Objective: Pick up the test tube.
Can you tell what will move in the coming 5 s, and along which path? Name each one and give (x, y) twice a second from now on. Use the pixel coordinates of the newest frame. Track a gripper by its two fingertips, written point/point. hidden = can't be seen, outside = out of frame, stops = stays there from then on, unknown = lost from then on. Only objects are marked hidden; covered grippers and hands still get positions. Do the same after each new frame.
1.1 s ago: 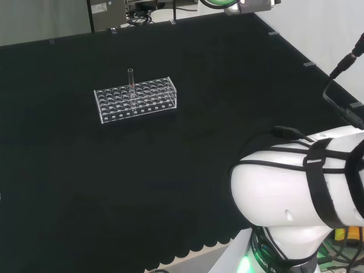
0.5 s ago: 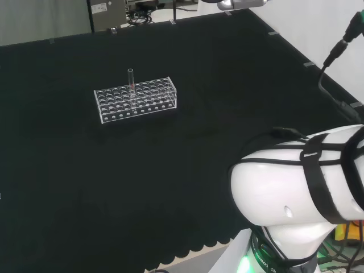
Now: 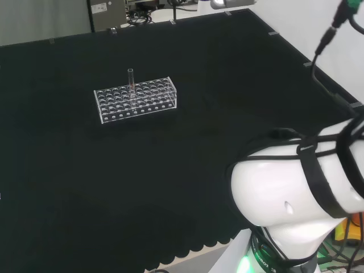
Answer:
robot gripper: outside (152, 9)/(158, 13) (138, 16)/(144, 20) (129, 27)/(136, 31) (127, 39)/(133, 44) (126, 53)/(132, 57) (125, 64)/(131, 68) (125, 72)/(131, 76) (125, 81)/(131, 85) stops

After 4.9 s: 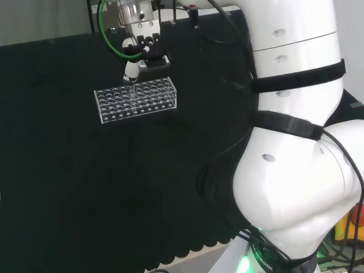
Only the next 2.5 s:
clear glass test tube: (133, 90) (132, 90) (132, 90) (132, 90) (132, 82) (132, 70)
robot gripper: (125, 83)/(131, 86) (124, 85)/(130, 88) (123, 86)/(129, 89) (125, 84)/(130, 86) (126, 75)/(131, 77) (128, 63)/(133, 64)

